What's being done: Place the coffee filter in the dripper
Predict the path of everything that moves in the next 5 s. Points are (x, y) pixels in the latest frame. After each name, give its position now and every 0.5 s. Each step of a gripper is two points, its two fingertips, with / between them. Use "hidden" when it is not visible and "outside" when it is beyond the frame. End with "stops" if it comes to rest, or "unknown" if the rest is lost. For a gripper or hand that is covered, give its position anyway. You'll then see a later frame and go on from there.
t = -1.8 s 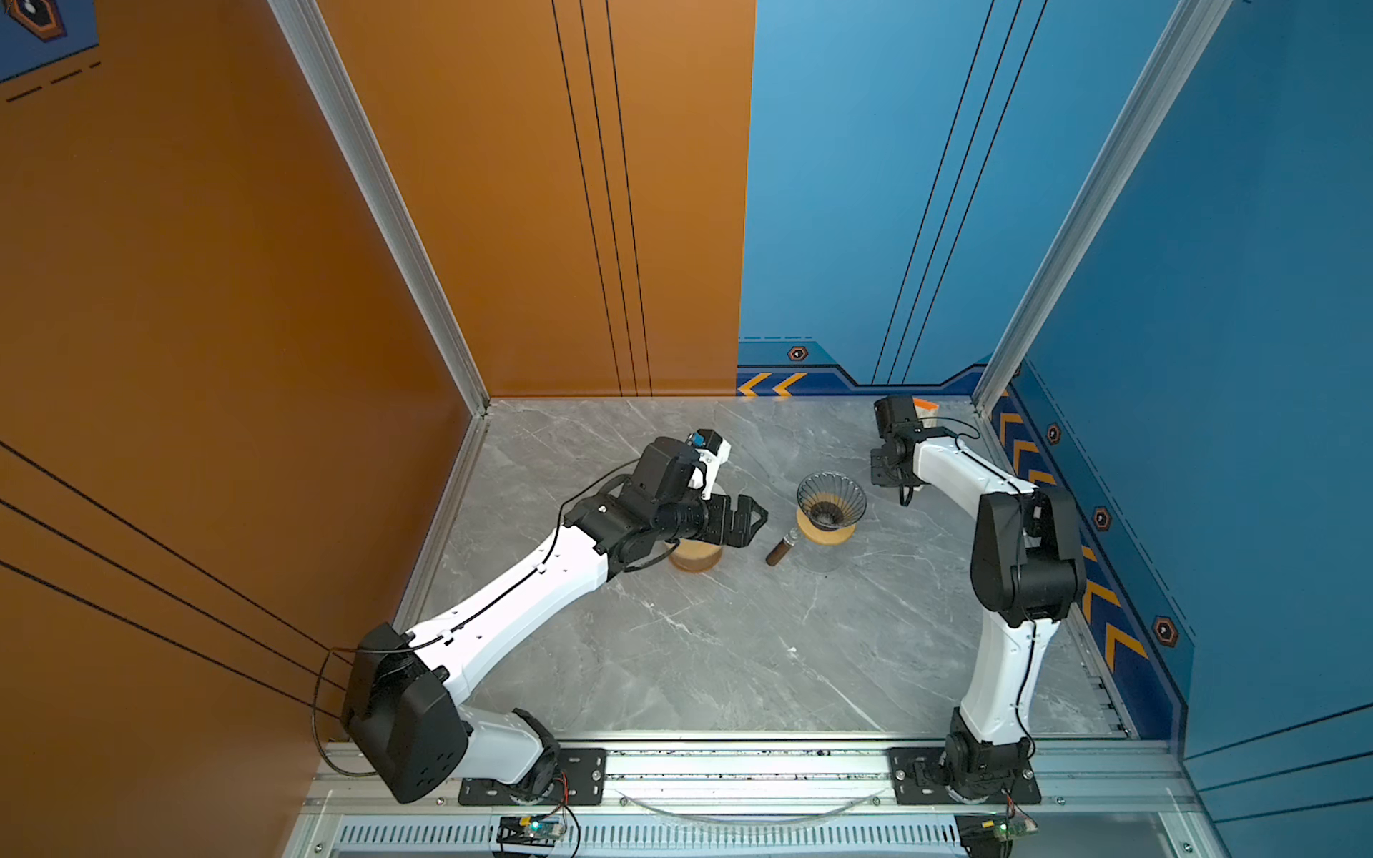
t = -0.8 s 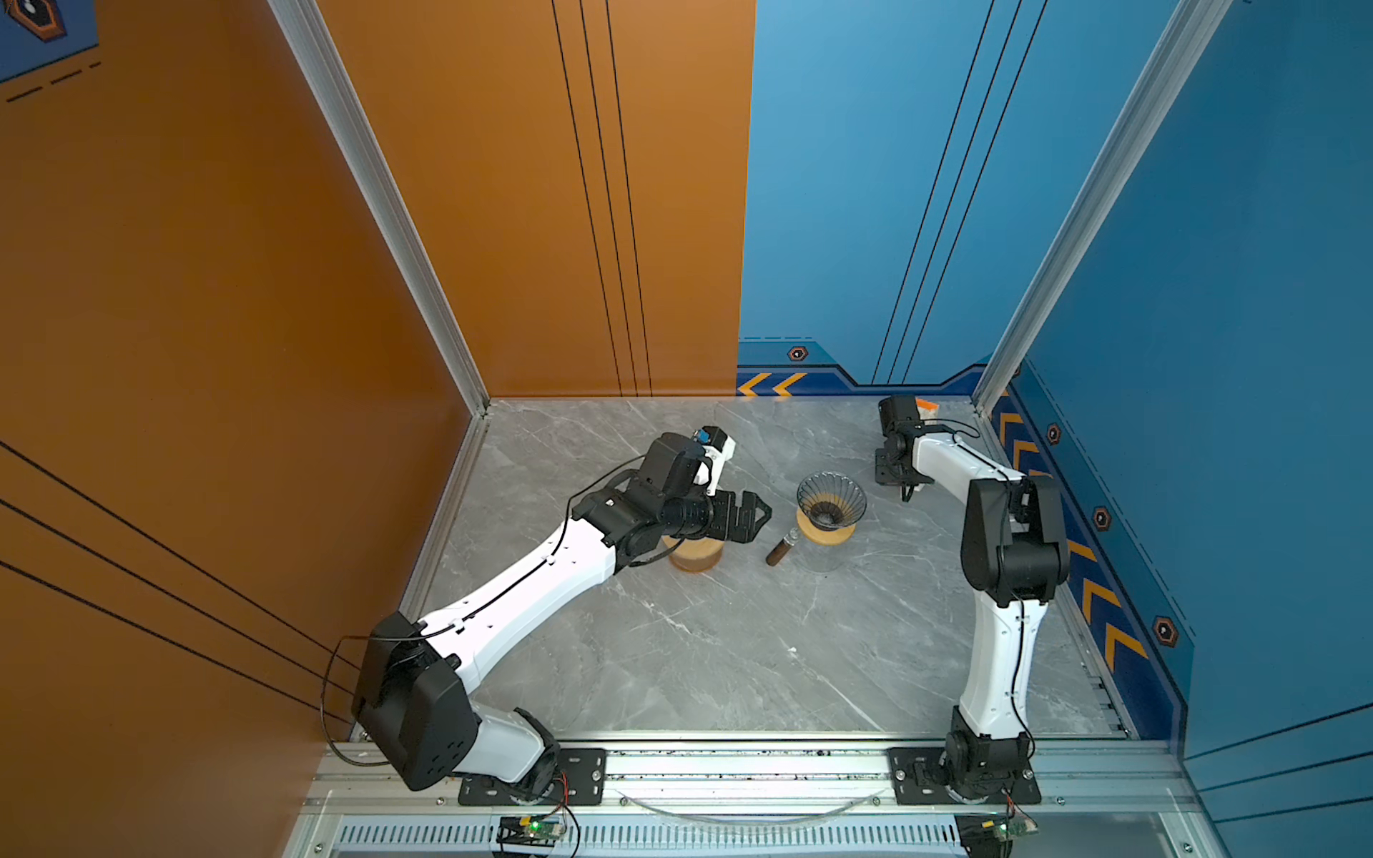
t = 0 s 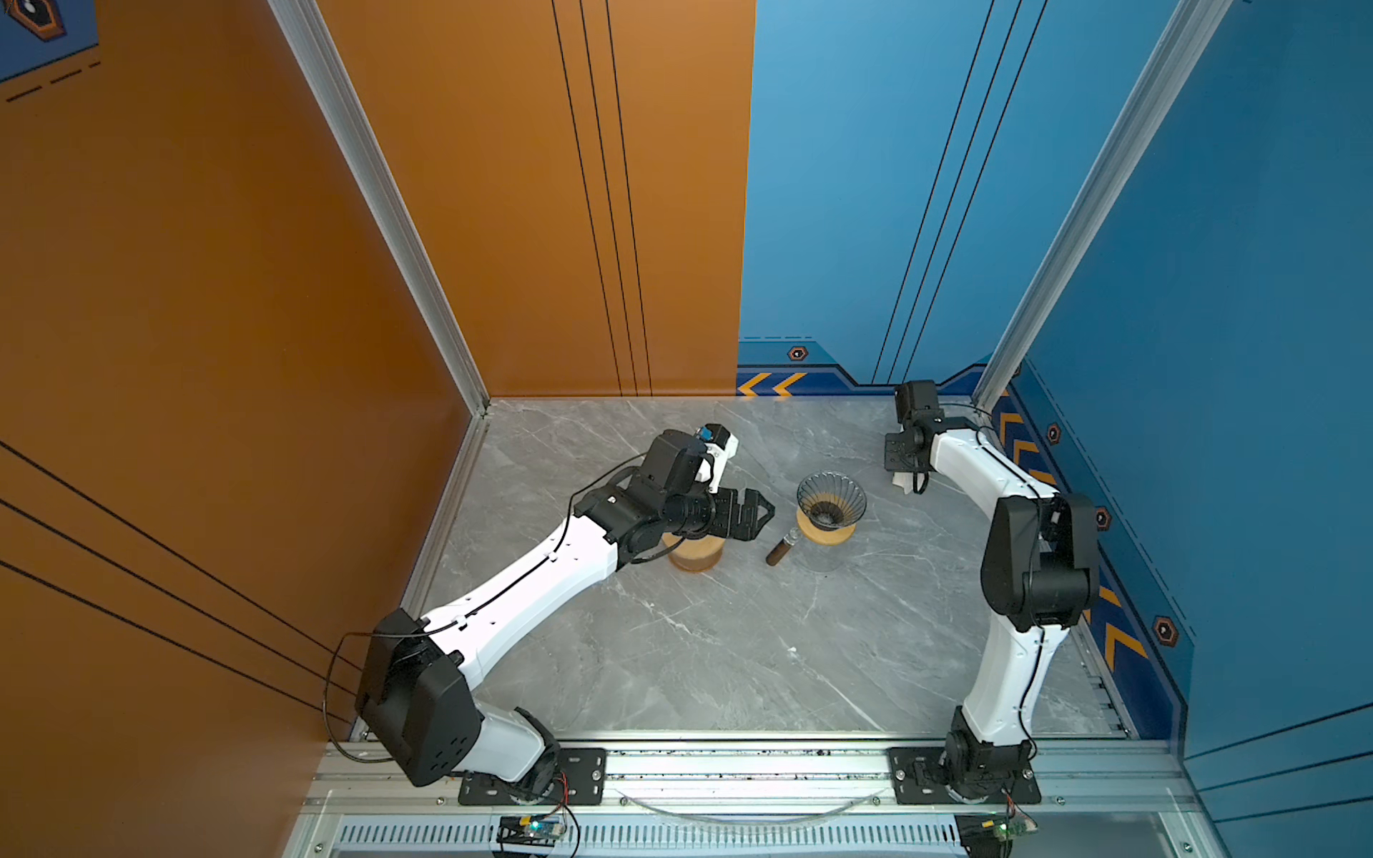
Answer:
white paper coffee filter: (907, 461) (908, 462) (909, 463) (907, 473) (899, 505) (880, 574) (877, 583) (877, 583) (876, 583) (867, 583) (858, 589)
robot's right gripper: (912, 459)/(913, 459) (914, 458)/(915, 458) (918, 452)/(920, 452) (920, 445)/(921, 445) (903, 447)/(904, 447) (906, 473)/(907, 473) (923, 550)/(947, 566) (898, 569)/(921, 593) (892, 568)/(913, 591) (882, 564)/(896, 584) (877, 574)/(886, 589)

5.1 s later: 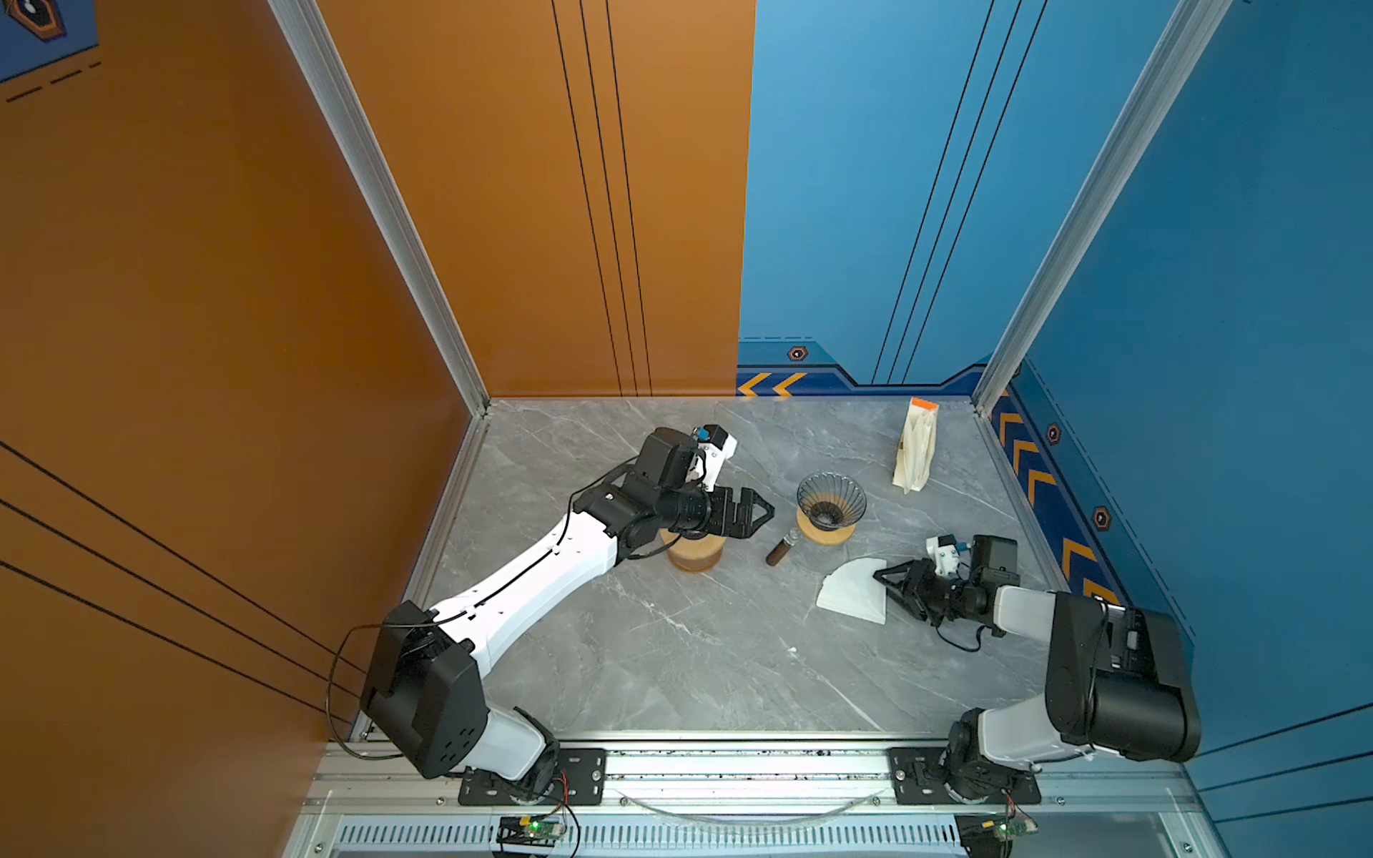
white paper coffee filter: (856, 590) (847, 590) (849, 587) (854, 586) (857, 590) (851, 597) (845, 602) (842, 603) stops
robot's left gripper: (728, 505)/(772, 512) (730, 506)/(774, 514) (731, 507)/(775, 515) (730, 508)/(774, 516) (734, 507)/(778, 514) (734, 509)/(778, 516) (736, 509)/(780, 517) (740, 517)/(781, 526) (744, 589)/(762, 596) (779, 620)/(783, 622) (798, 621)/(800, 621)
robot's right gripper: (876, 577)/(884, 589) (870, 580)/(875, 587) (871, 577)/(871, 577) (878, 565)/(878, 566) (887, 564)/(888, 565) (877, 586)/(877, 587) (870, 591)/(873, 596) (867, 591)/(872, 599) (865, 592)/(870, 600) stops

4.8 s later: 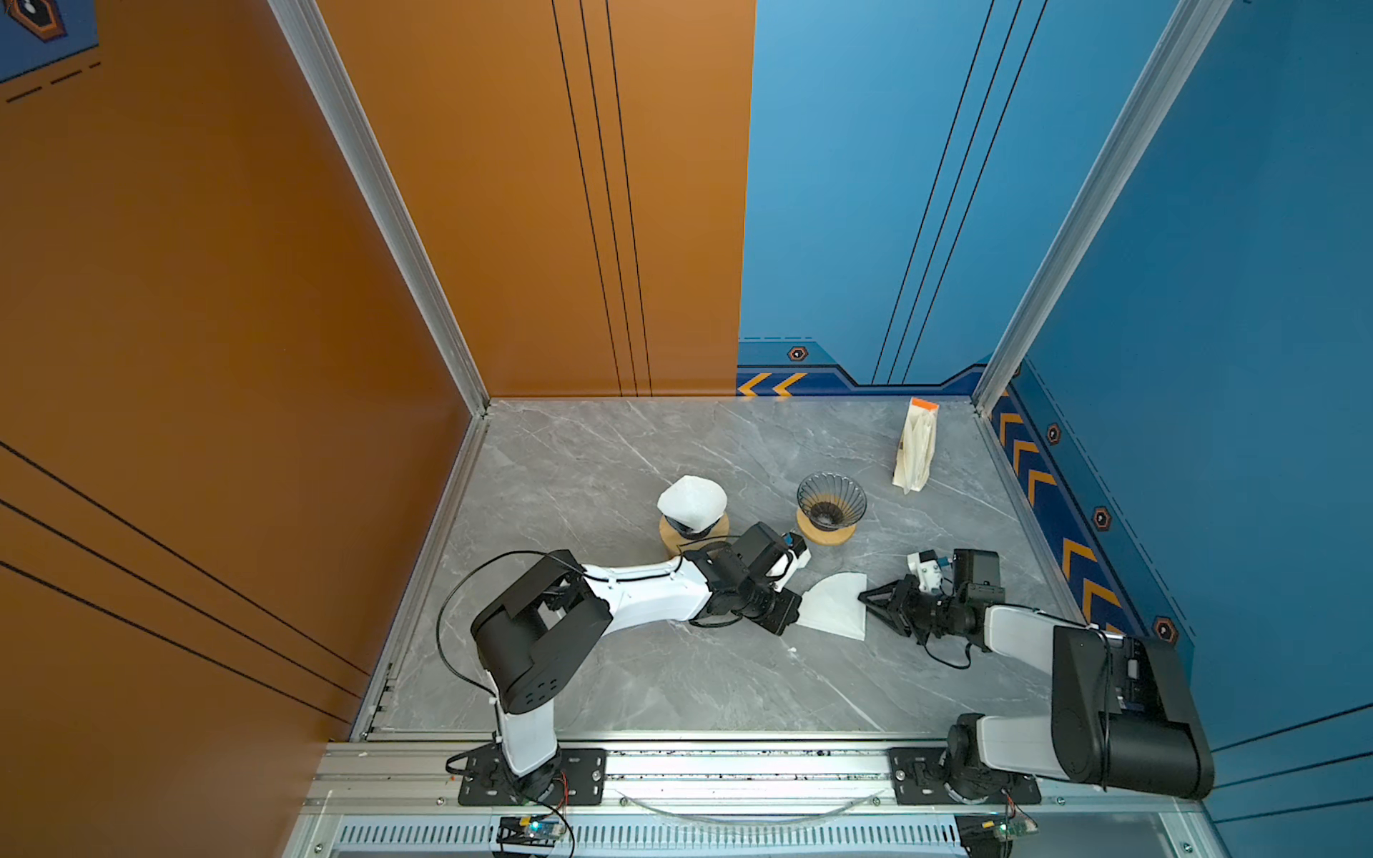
white paper coffee filter: (832, 605) (832, 605) (832, 605) (832, 605) (869, 580) (906, 554) (891, 525) (857, 508) (828, 493) (822, 495) (822, 463)
robot's left gripper: (796, 618)/(798, 619) (796, 626)/(797, 627) (796, 624)/(798, 624) (799, 623)/(800, 624) (792, 628)/(794, 628) (802, 606)/(809, 611) (767, 535)/(804, 559) (783, 495)/(813, 521) (805, 506)/(824, 524) (816, 515)/(819, 517) (816, 485)/(817, 486)
robot's right gripper: (861, 599)/(865, 606) (859, 599)/(863, 607) (851, 597)/(858, 609) (847, 601)/(849, 606) (868, 589)/(868, 589) (925, 559)/(926, 560) (910, 527)/(910, 527) (872, 497)/(872, 496) (844, 491)/(844, 490) (839, 489)/(839, 489) (851, 482)/(874, 469)

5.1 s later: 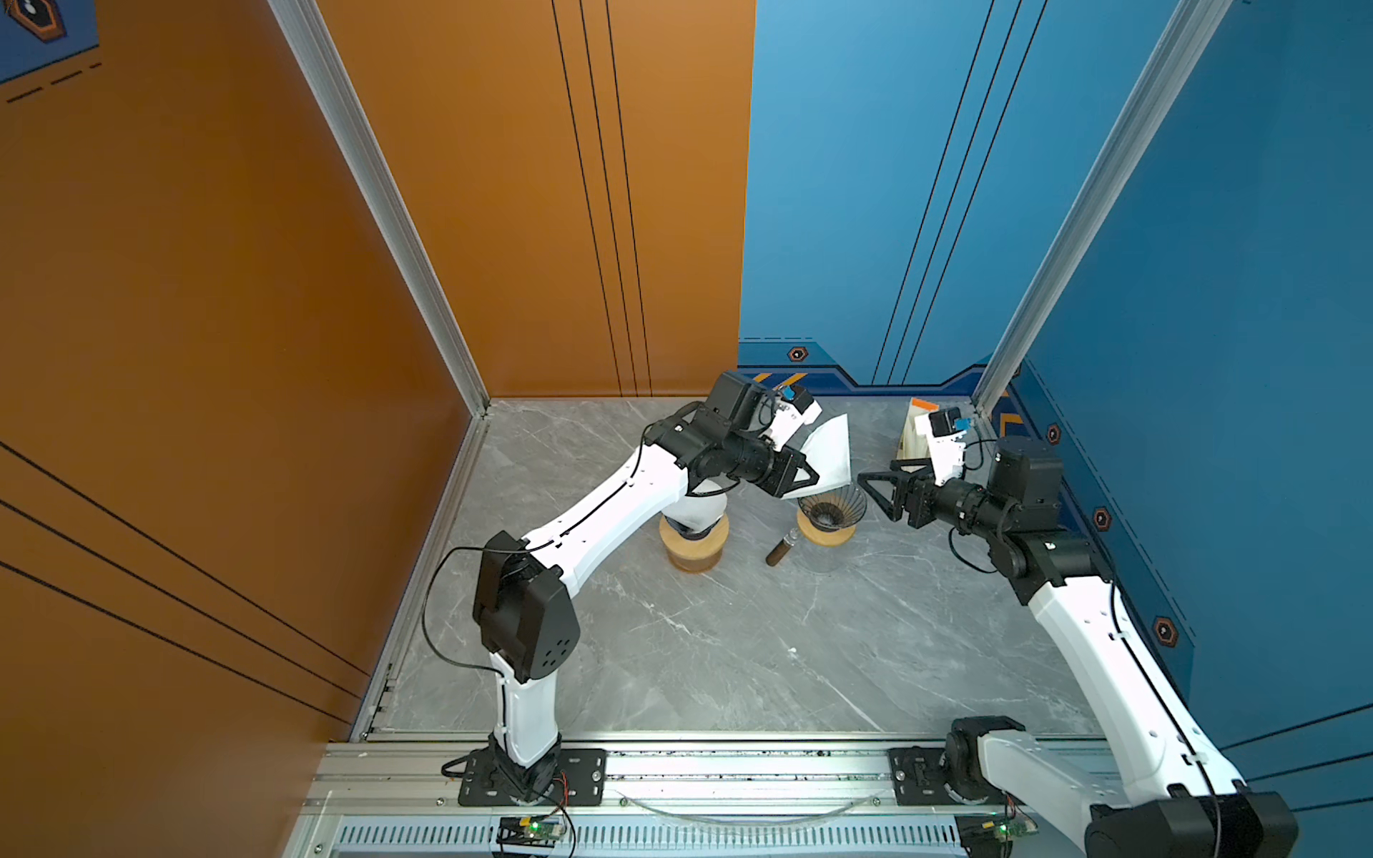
white paper coffee filter: (820, 457) (839, 478) (833, 480) stops
robot's left gripper: (817, 480)/(818, 481) (826, 495)/(827, 496) (808, 493)/(820, 501) (811, 486)/(832, 499) (810, 484)/(832, 497) (797, 459)/(822, 472) (805, 461)/(827, 471) (807, 468)/(823, 474) (812, 468)/(820, 471) (814, 471)/(821, 473) (806, 479)/(817, 483)
robot's right gripper: (861, 477)/(889, 466) (886, 487)/(932, 484) (883, 495)/(936, 495) (877, 485)/(929, 493) (849, 467)/(897, 481) (842, 462)/(887, 473) (837, 474)/(882, 481) (844, 474)/(876, 475) (846, 481)/(855, 482) (847, 472)/(848, 472) (845, 472)/(860, 472)

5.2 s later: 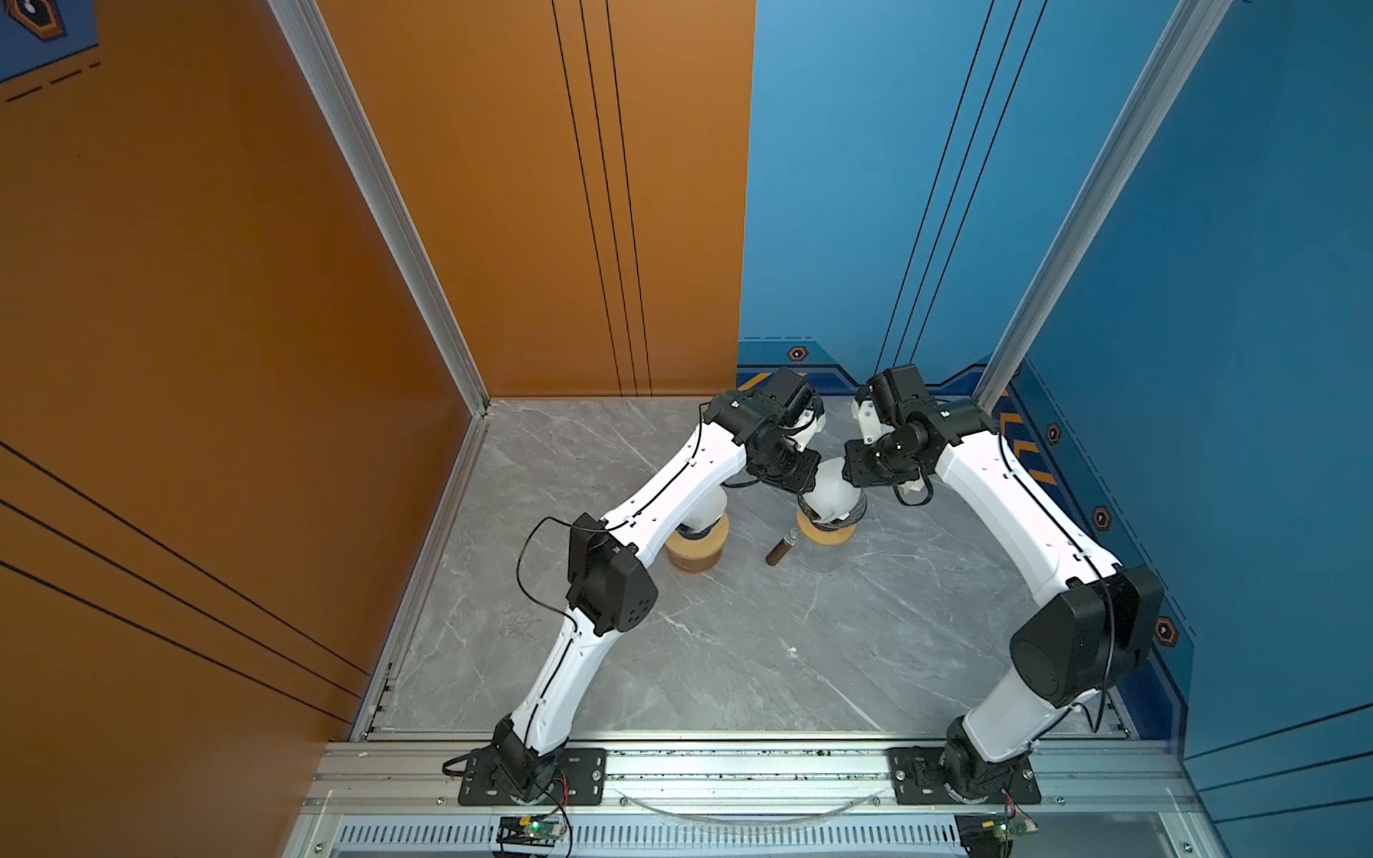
robot's right gripper: (846, 475)/(865, 474) (856, 484)/(879, 482) (846, 492)/(875, 490) (847, 507)/(879, 505) (849, 509)/(881, 507) (846, 514)/(878, 512) (844, 514)/(875, 513) (854, 503)/(888, 502) (851, 508)/(885, 507) (847, 496)/(884, 496) (852, 473)/(894, 474)

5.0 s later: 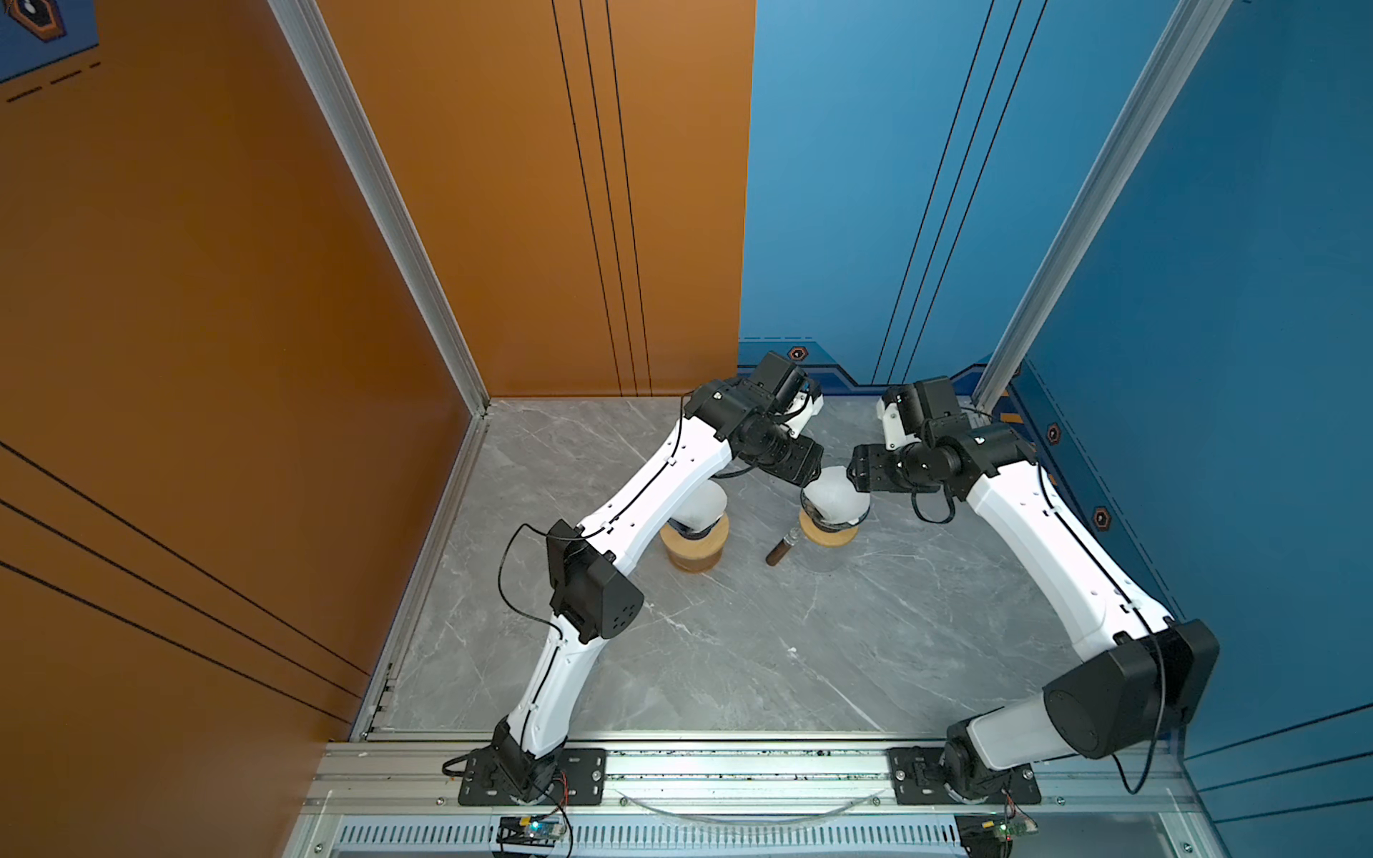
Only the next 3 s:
robot's left gripper: (784, 460)/(817, 474) (735, 421)/(788, 446) (616, 471)/(675, 484) (520, 531)/(580, 521) (518, 533)/(574, 524) (520, 521)/(574, 513) (526, 523)/(578, 516)
robot's right gripper: (852, 473)/(894, 474) (885, 452)/(943, 458) (927, 470)/(987, 487) (945, 514)/(1001, 538) (931, 514)/(984, 536) (903, 514)/(956, 525) (905, 511)/(959, 523)

